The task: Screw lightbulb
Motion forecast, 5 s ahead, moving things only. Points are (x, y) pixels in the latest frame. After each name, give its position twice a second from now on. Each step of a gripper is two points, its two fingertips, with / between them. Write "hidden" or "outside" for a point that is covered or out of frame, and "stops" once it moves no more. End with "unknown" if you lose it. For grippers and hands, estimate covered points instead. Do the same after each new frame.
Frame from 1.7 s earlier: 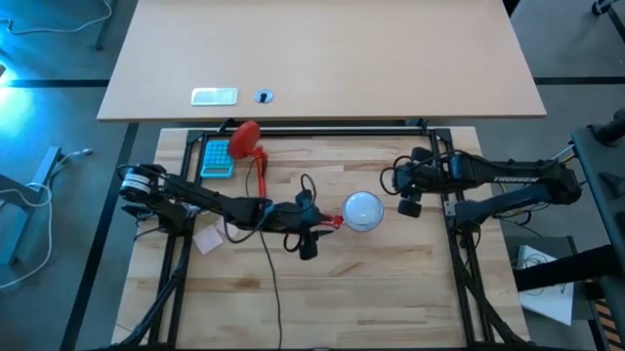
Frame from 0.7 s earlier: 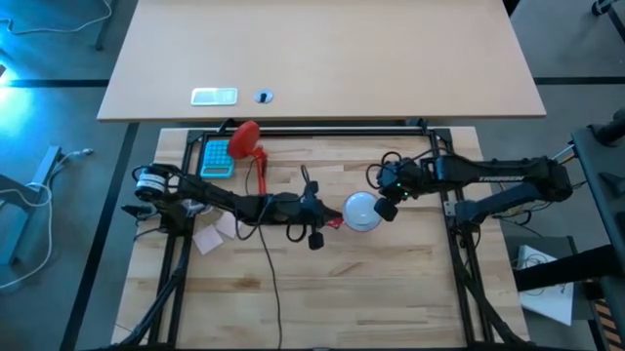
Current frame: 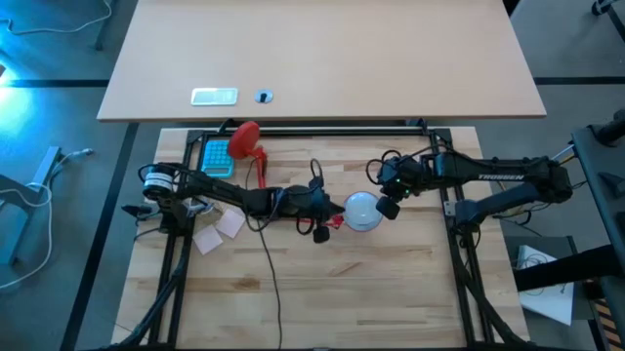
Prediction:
robot's left gripper: (345, 211)/(345, 211) (344, 213)/(344, 213) (347, 209)/(347, 209) (339, 206)/(339, 206) (348, 225)/(348, 225) (348, 212)/(348, 212) (341, 214)/(341, 214) (343, 218)/(343, 218) (346, 217)/(346, 217) (341, 220)/(341, 220) (337, 224)/(337, 224)
robot's right gripper: (380, 192)/(380, 192) (380, 197)/(380, 197) (378, 205)/(378, 205) (379, 202)/(379, 202) (377, 202)/(377, 202) (379, 207)/(379, 207) (384, 206)/(384, 206) stops

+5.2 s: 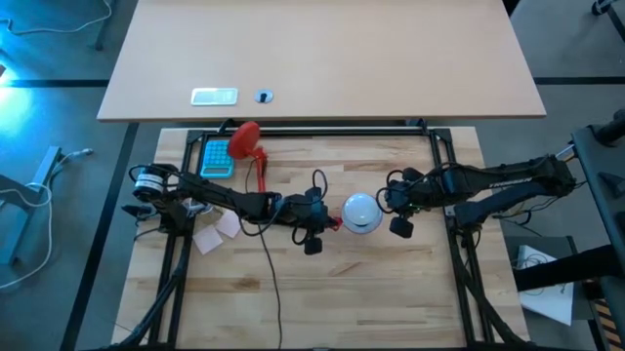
robot's left gripper: (338, 223)/(338, 223) (339, 225)/(339, 225) (348, 227)/(348, 227) (349, 217)/(349, 217) (339, 209)/(339, 209) (343, 222)/(343, 222) (348, 216)/(348, 216) (342, 212)/(342, 212) (347, 207)/(347, 207) (344, 210)/(344, 210) (347, 204)/(347, 204)
robot's right gripper: (388, 207)/(388, 207) (387, 205)/(387, 205) (376, 194)/(376, 194) (374, 198)/(374, 198) (384, 211)/(384, 211) (383, 202)/(383, 202) (379, 205)/(379, 205) (383, 208)/(383, 208) (380, 210)/(380, 210) (385, 204)/(385, 204) (380, 208)/(380, 208)

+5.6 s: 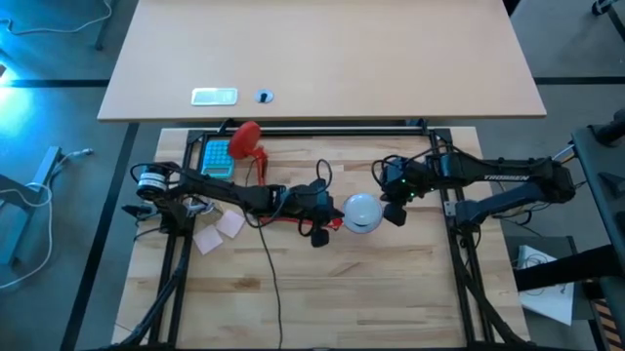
robot's right gripper: (380, 199)/(380, 199) (378, 210)/(378, 210) (381, 202)/(381, 202) (381, 212)/(381, 212) (383, 201)/(383, 201) (378, 207)/(378, 207) (381, 215)/(381, 215) (377, 200)/(377, 200) (376, 213)/(376, 213) (374, 209)/(374, 209) (375, 221)/(375, 221)

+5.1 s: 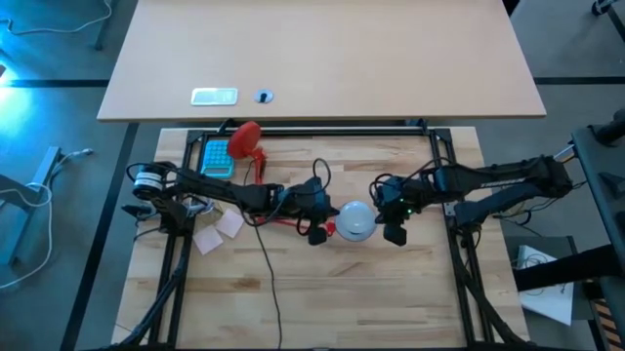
robot's left gripper: (339, 213)/(339, 213) (340, 219)/(340, 219) (338, 211)/(338, 211) (338, 226)/(338, 226) (337, 212)/(337, 212) (338, 225)/(338, 225) (333, 218)/(333, 218) (332, 225)/(332, 225) (332, 209)/(332, 209) (330, 213)/(330, 213) (333, 208)/(333, 208)
robot's right gripper: (376, 222)/(376, 222) (374, 212)/(374, 212) (376, 223)/(376, 223) (372, 216)/(372, 216) (373, 227)/(373, 227) (372, 219)/(372, 219) (374, 233)/(374, 233) (382, 221)/(382, 221) (393, 200)/(393, 200) (392, 156)/(392, 156) (405, 150)/(407, 145)

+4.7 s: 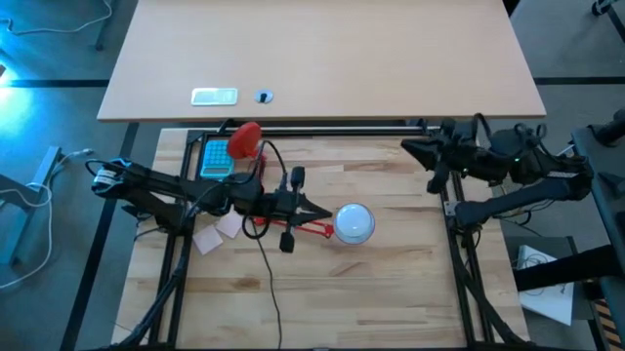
robot's left gripper: (332, 215)/(332, 215) (331, 207)/(331, 207) (330, 197)/(330, 198) (326, 221)/(327, 224) (320, 237)/(321, 240) (336, 245)/(336, 248) (340, 225)/(340, 228) (335, 216)/(335, 219) (332, 221)/(333, 224) (334, 219)/(335, 222) (335, 231)/(335, 234)
robot's right gripper: (399, 143)/(400, 142) (421, 141)/(425, 137) (404, 179)/(409, 173) (382, 196)/(385, 192) (380, 201)/(380, 201) (379, 206)/(379, 206) (374, 220)/(374, 220) (366, 233)/(366, 233) (373, 214)/(373, 214) (368, 224)/(368, 224) (368, 225)/(368, 225)

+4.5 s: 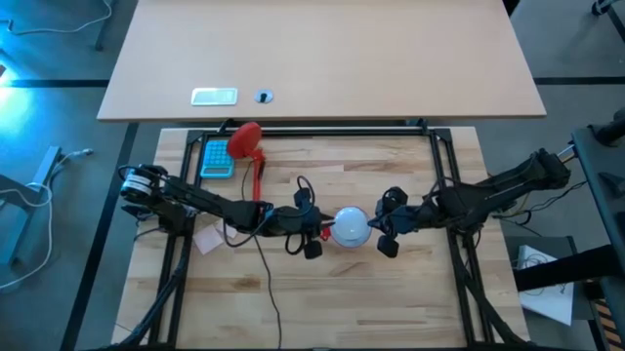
white lightbulb: (350, 225) (351, 225) (352, 225) (353, 224) (353, 225) (352, 225) (352, 227) (348, 229) (345, 233) (342, 236) (340, 238)
robot's left gripper: (334, 219)/(335, 222) (335, 231)/(335, 234) (337, 227)/(337, 230) (333, 226)/(333, 229) (337, 224)/(338, 227) (331, 221)/(332, 224) (338, 227)/(338, 230) (330, 220)/(330, 223) (330, 233)/(331, 236) (329, 226)/(329, 229) (317, 237)/(317, 240)

